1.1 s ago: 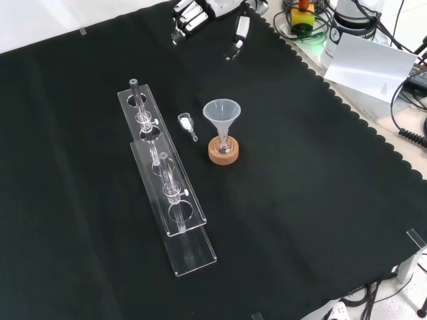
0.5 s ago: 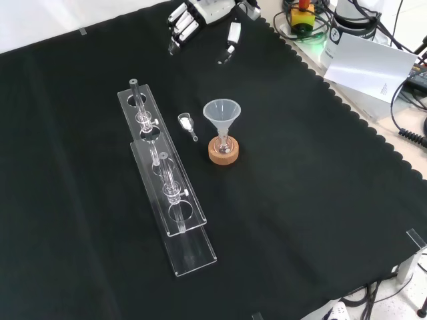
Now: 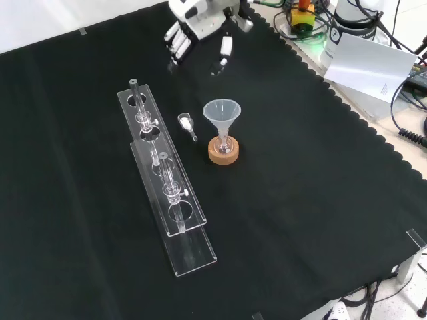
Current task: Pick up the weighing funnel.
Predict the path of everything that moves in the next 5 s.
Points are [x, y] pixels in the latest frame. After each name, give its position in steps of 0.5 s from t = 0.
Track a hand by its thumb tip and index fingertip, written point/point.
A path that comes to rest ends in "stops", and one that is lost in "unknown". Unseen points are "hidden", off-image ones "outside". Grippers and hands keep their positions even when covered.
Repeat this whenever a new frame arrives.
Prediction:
white and black five-fingered robot hand: [213, 74]/[171, 71] [215, 89]/[173, 88] [207, 103]/[167, 105] [202, 111]/[165, 110] [201, 114]/[166, 114] [201, 116]/[167, 116] [202, 118]/[169, 119] [202, 121]/[170, 121] [201, 124]/[171, 125] stops

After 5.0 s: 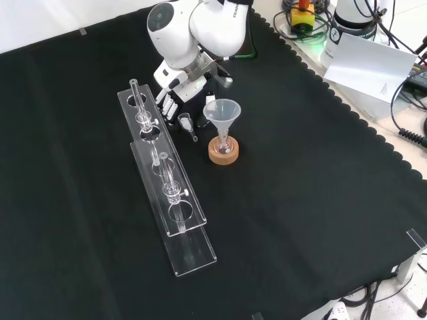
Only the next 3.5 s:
small glass weighing funnel with white powder: [187, 125] [187, 125] [187, 125] [189, 124] [190, 121] [188, 108] [189, 87] [191, 72]
white and black five-fingered robot hand: [199, 127]/[173, 127] [199, 127]/[174, 127] [199, 126]/[176, 126] [198, 125]/[180, 124] [198, 121]/[181, 120] [197, 109]/[179, 106] [199, 88]/[179, 85] [201, 74]/[181, 70]

